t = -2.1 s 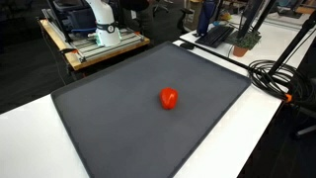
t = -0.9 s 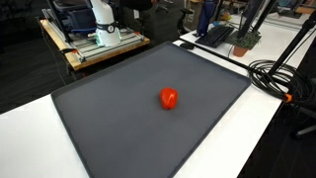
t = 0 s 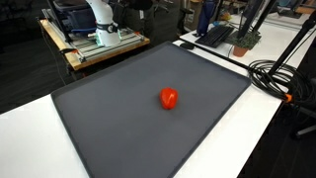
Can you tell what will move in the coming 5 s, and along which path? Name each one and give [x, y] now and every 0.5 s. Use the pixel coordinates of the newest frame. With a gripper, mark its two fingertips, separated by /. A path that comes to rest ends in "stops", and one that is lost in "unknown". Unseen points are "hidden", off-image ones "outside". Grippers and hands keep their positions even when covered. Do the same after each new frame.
gripper: [113, 31]/[118, 26] [124, 47]/[121, 39] [138, 52]/[130, 44] [147, 56]/[136, 50] [164, 65]/[148, 60] [173, 71]/[157, 67] [180, 73]/[161, 70] [178, 81]/[160, 78] [173, 88]/[163, 86] [173, 90]/[164, 88] [171, 91]/[164, 90]

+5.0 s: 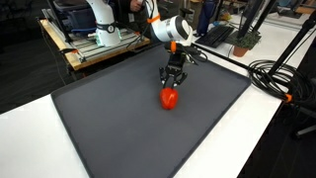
red bell pepper: [169, 98] [169, 98] [169, 98] [169, 98] [169, 98] [170, 99] [171, 98] [173, 95] [175, 91] stops
gripper: [171, 91]/[164, 90] [172, 93]/[166, 92] [172, 93]/[168, 92] [175, 93]/[165, 91] [175, 93]/[167, 92] [172, 93]/[169, 93] [173, 92]/[171, 92] [178, 88]/[175, 87] stops

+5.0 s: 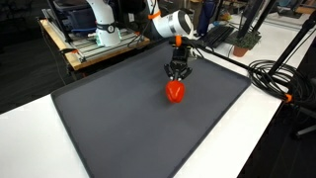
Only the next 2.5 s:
red bell pepper: [175, 91] [174, 92] [171, 94] [167, 97] stops
gripper: [176, 86]/[173, 86] [176, 87]/[173, 86] [172, 90]/[169, 90] [171, 93]/[166, 92] [175, 90]/[161, 86] [185, 66]/[169, 65]

